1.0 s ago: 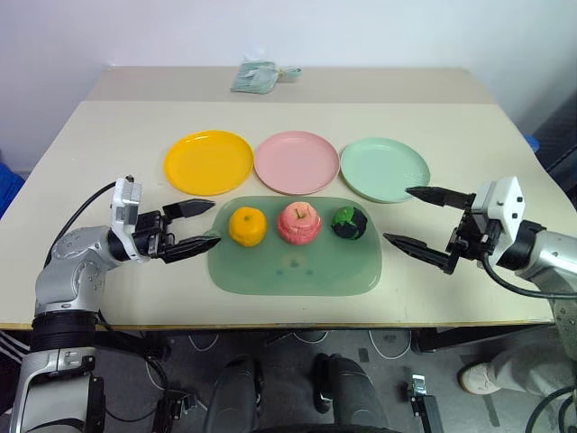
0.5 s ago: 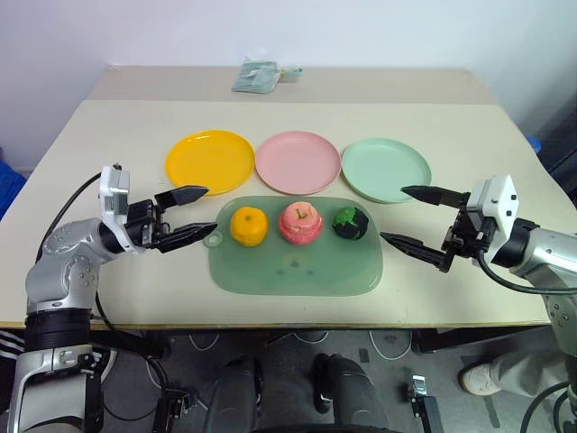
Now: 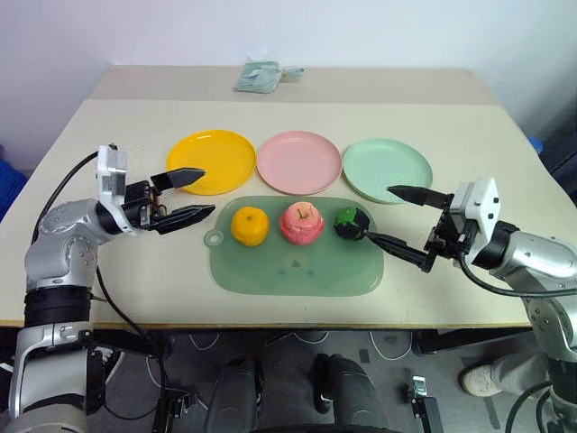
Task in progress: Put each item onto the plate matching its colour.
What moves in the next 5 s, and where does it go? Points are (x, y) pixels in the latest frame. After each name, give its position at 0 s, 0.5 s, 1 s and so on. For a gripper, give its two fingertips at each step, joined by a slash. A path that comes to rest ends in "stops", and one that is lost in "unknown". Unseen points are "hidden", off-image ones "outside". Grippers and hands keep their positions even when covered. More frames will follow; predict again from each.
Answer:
yellow-orange citrus fruit: (249, 226) (249, 226) (249, 226) (252, 229) (231, 156) (198, 143) (206, 156) (197, 159) stops
pink-red apple: (299, 223) (299, 223) (299, 223) (299, 223) (299, 223) (299, 223) (299, 223) (292, 224) (294, 222) (292, 222) (287, 192)
left gripper: (206, 172)/(215, 207) (242, 195)/(248, 231) (252, 203)/(259, 238) (257, 207)/(263, 239) (228, 138)/(248, 162) (184, 129)/(218, 138) (186, 122)/(223, 133) (217, 152)/(227, 184) (211, 171)/(217, 204) (211, 184)/(215, 218) (214, 175)/(224, 204)
right gripper: (387, 188)/(362, 231) (358, 189)/(335, 235) (348, 185)/(327, 236) (350, 185)/(328, 236) (368, 136)/(335, 183) (357, 140)/(325, 184) (358, 142)/(325, 186) (307, 160)/(280, 204) (299, 186)/(278, 224) (299, 204)/(282, 237) (295, 175)/(279, 200)

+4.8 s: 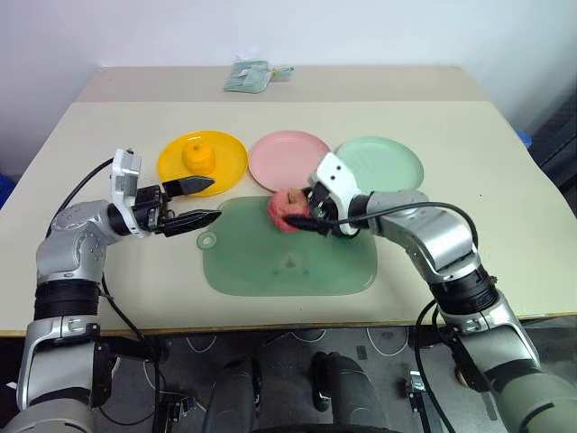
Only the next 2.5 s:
pink-red apple: (289, 210) (284, 164) (281, 152) (279, 157) stops
left gripper: (215, 181)/(222, 212) (212, 165)/(228, 192) (210, 170)/(221, 199) (215, 184)/(218, 217) (217, 188)/(220, 223) (216, 188)/(219, 223)
right gripper: (298, 191)/(282, 218) (290, 151)/(274, 173) (313, 133)/(289, 158) (341, 176)/(319, 206) (346, 206)/(329, 233) (343, 209)/(326, 227)

